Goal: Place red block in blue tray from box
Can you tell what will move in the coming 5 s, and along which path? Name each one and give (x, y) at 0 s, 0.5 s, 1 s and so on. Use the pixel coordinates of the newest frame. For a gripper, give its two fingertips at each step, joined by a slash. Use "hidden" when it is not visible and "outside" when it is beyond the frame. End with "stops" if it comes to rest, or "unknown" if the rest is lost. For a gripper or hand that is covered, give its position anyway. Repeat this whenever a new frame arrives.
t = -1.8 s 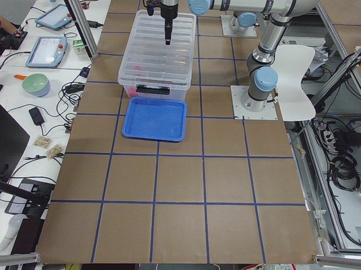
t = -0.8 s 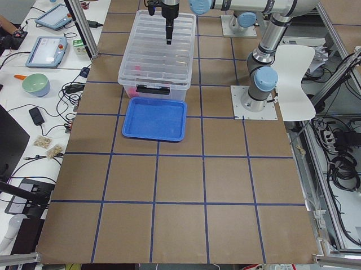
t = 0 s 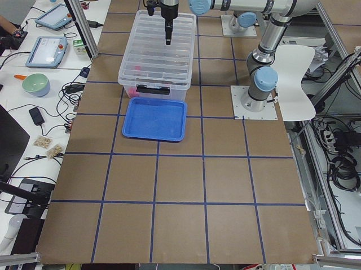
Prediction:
clear plastic box lid: (160, 47) (160, 46) (161, 44) (161, 41) (162, 36) (162, 32) (162, 29) (163, 26) stops
robot's left gripper: (168, 45)/(169, 34) (168, 45)/(169, 34) (168, 45)/(169, 34) (168, 45)/(169, 34) (168, 46)/(169, 34) (168, 47)/(168, 36) (167, 48)/(167, 37) (165, 49)/(166, 38) (165, 49)/(166, 38) (165, 50)/(166, 38) (165, 53)/(167, 42)
robot's right gripper: (170, 11)/(172, 5) (169, 15)/(170, 8) (168, 14)/(169, 8) (168, 12)/(168, 5) (167, 7)/outside (167, 2)/outside (168, 0)/outside outside outside outside outside

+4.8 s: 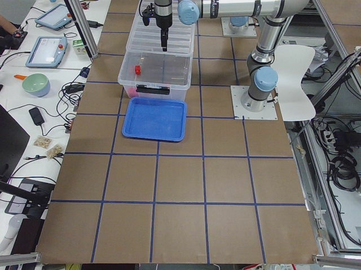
robot's left gripper: (165, 51)/(166, 40) (165, 57)/(166, 46) (164, 64)/(166, 53) (163, 68)/(166, 57) (163, 73)/(166, 62) (163, 77)/(165, 67) (165, 81)/(167, 71) (166, 86)/(167, 75) (167, 90)/(168, 79) (166, 92)/(168, 82) (167, 88)/(167, 84)

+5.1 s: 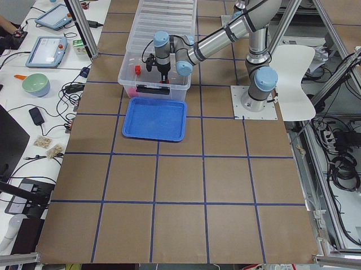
clear plastic box lid: (164, 24) (164, 24) (164, 24) (164, 24) (164, 24) (163, 25) (163, 28) (162, 31) (162, 37) (161, 41) (161, 44)
red block: (164, 82) (160, 82) (155, 82) (152, 91) (152, 108) (151, 116) stops
robot's left gripper: (166, 86)/(166, 82) (161, 69)/(162, 65) (154, 74)/(155, 69) (151, 99)/(152, 94) (149, 116)/(151, 111) (151, 120)/(153, 115) (151, 116)/(155, 103) (149, 89)/(154, 75) (153, 62)/(157, 49) (162, 47)/(164, 37) (166, 48)/(168, 37)
robot's right gripper: outside outside outside outside outside outside outside (169, 0)/outside (168, 5)/outside (168, 9)/(168, 0) (168, 11)/(168, 2)

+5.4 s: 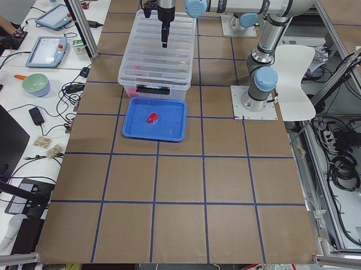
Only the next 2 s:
robot's right gripper: (167, 11)/(168, 2) (166, 1)/outside outside outside outside

